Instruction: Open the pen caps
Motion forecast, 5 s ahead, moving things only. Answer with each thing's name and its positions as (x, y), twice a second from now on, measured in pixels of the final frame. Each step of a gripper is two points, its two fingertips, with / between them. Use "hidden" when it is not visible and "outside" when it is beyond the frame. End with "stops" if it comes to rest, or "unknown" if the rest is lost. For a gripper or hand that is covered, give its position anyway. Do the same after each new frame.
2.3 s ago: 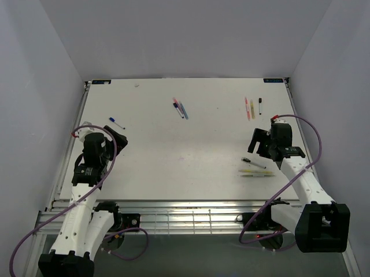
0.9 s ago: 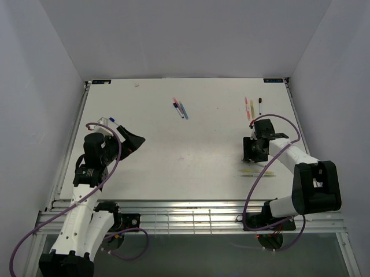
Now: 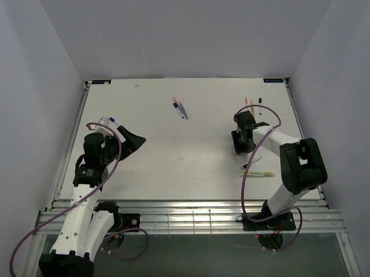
white pen body with black tip: (254, 162) (254, 162) (254, 162) (254, 162) (249, 157) (224, 146) (186, 138) (179, 136) (177, 136) (173, 134) (171, 130)
black pen cap: (245, 167) (245, 167) (245, 167) (245, 167) (243, 165) (223, 156) (189, 150) (181, 149) (178, 149) (175, 146) (171, 141)
robot's left gripper: (133, 147)/(144, 139) (134, 147)/(146, 139) (136, 147)/(147, 139) (138, 147)/(148, 140) (139, 148)/(150, 141) (146, 147)/(155, 142) (168, 153)/(174, 150) (176, 150)/(181, 148) (180, 149)/(182, 148) (180, 149)/(181, 149) (174, 144)/(175, 143)
robot's right gripper: (239, 153)/(247, 152) (242, 139)/(254, 140) (244, 148)/(261, 153) (247, 156)/(259, 161) (249, 158)/(250, 158) (230, 148)/(230, 148) (183, 138)/(183, 138) (177, 135)/(177, 135) (175, 135)/(175, 135) (175, 134)/(175, 134) (167, 122)/(167, 122)

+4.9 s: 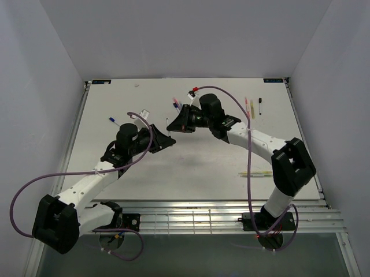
white pen body with black tip: (169, 130) (183, 128) (196, 128) (201, 134) (198, 129) stops
black pen cap: (171, 141) hidden hidden hidden hidden hidden hidden (175, 129) stops
robot's left gripper: (174, 143)/(176, 143) (172, 155)/(174, 155) (169, 138)/(171, 138) (170, 137)/(172, 137) (174, 133)/(177, 133) (175, 131)/(177, 131) (173, 131)/(175, 130) (172, 131)/(176, 129) (168, 132)/(174, 129) (161, 125)/(170, 121) (164, 136)/(172, 132)
robot's right gripper: (168, 127)/(168, 127) (173, 95)/(173, 95) (196, 127)/(196, 127) (201, 135)/(201, 135) (196, 127)/(197, 127) (196, 127)/(196, 127) (194, 127)/(197, 127) (193, 127)/(197, 127) (191, 126)/(198, 126) (202, 120)/(212, 120) (244, 135)/(254, 139)

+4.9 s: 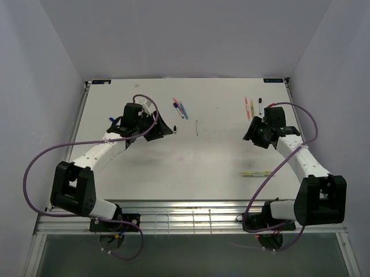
orange highlighter: (247, 109) (247, 109) (247, 109) (246, 108) (245, 108) (222, 116) (192, 127) (178, 128) (176, 125) (173, 123) (169, 119)
translucent orange highlighter cap: (249, 118) (249, 118) (249, 118) (248, 118) (246, 117) (223, 127) (195, 140) (181, 141) (179, 138) (176, 136) (171, 132)
robot's left gripper: (164, 135)/(172, 132) (165, 135)/(173, 132) (167, 135)/(175, 132) (168, 137)/(176, 134) (168, 137)/(176, 135) (170, 140)/(176, 137) (174, 136)/(179, 135) (178, 143)/(183, 142) (180, 143)/(183, 142) (182, 143)/(182, 143) (171, 132)/(172, 132)
robot's right gripper: (243, 138)/(253, 143) (243, 107)/(250, 109) (243, 104)/(249, 105) (244, 107)/(249, 108) (244, 109)/(246, 109) (221, 114)/(221, 114) (181, 128)/(181, 128) (177, 126)/(177, 126) (176, 126)/(176, 126) (175, 127)/(175, 127) (168, 117)/(168, 117)

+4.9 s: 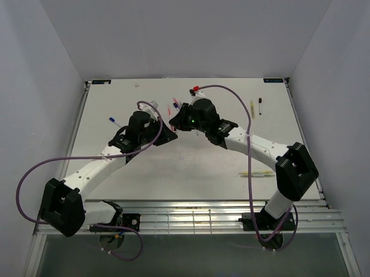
orange highlighter: (171, 120) (170, 117) (177, 116) (178, 115) (180, 118) (183, 127) (180, 125) (180, 123) (182, 107) (198, 109) (211, 118)
translucent orange highlighter cap: (173, 133) (171, 131) (175, 129) (175, 129) (176, 132) (178, 141) (177, 139) (177, 140) hidden hidden hidden
robot's left gripper: (175, 136)/(176, 136) (173, 137)/(174, 137) (177, 135)/(178, 135) (178, 136)/(179, 136) (180, 141)/(181, 141) (179, 145)/(180, 145) (179, 142)/(179, 142) (177, 142)/(178, 142) (171, 147)/(172, 147) (166, 142)/(168, 142) (162, 131)/(163, 131)
robot's right gripper: (171, 122)/(171, 122) (169, 122)/(169, 122) (177, 118)/(177, 118) (179, 118)/(179, 118) (181, 108)/(182, 109) (180, 112)/(183, 115) (174, 124)/(175, 125) (170, 124)/(170, 125) (178, 101)/(179, 102) (196, 107)/(197, 107) (207, 120)/(208, 120)

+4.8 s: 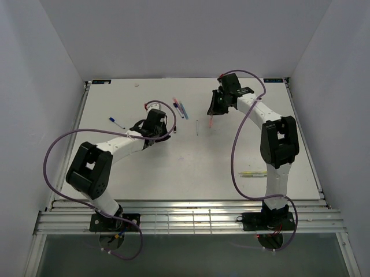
orange highlighter: (212, 115) (211, 122) (209, 126) (205, 125) stops
robot's left gripper: (166, 135)/(167, 135) (164, 130)/(165, 129) (169, 128)/(170, 127) (169, 127)/(172, 126) (169, 127)/(173, 126) (166, 129)/(173, 126) (157, 129)/(164, 126) (122, 114)/(129, 109) (104, 120)/(112, 112) (107, 119)/(113, 113) (110, 120)/(111, 119)
robot's right gripper: (208, 114)/(209, 114) (207, 126)/(208, 126) (206, 125)/(207, 125) (204, 124)/(206, 124) (201, 123)/(204, 124) (200, 126)/(202, 127) (202, 124)/(205, 124) (202, 134)/(205, 134) (201, 128)/(205, 129) stops

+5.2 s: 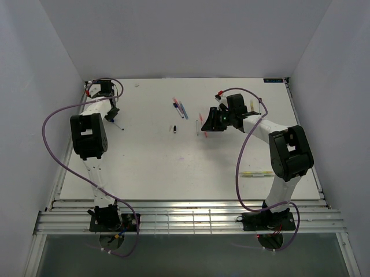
white pen body with blue tip: (118, 125) (130, 131) (153, 134) (157, 137) (156, 137) (153, 134) (161, 143) (171, 153) (205, 126) (217, 122) (217, 122)
blue pen cap: (112, 120) (126, 123) (151, 123) (155, 126) (154, 126) (148, 124) (155, 128) (154, 121) (161, 123) (164, 125) (165, 126)
robot's left gripper: (110, 119)/(110, 119) (126, 120)/(126, 120) (154, 121)/(154, 121) (156, 122)/(156, 122) (155, 122)/(155, 122) (148, 121)/(148, 121) (154, 126)/(154, 126) (151, 116)/(151, 116) (161, 120)/(161, 120) (165, 123)/(166, 123) (167, 123)/(167, 123)
robot's right gripper: (202, 129)/(205, 129) (184, 133)/(191, 132) (161, 139)/(165, 138) (156, 139)/(158, 139) (154, 137)/(155, 137) (153, 134)/(153, 134) (159, 141)/(160, 140) (160, 159)/(160, 159) (205, 123)/(206, 123) (216, 123)/(216, 123) (215, 124)/(215, 124)

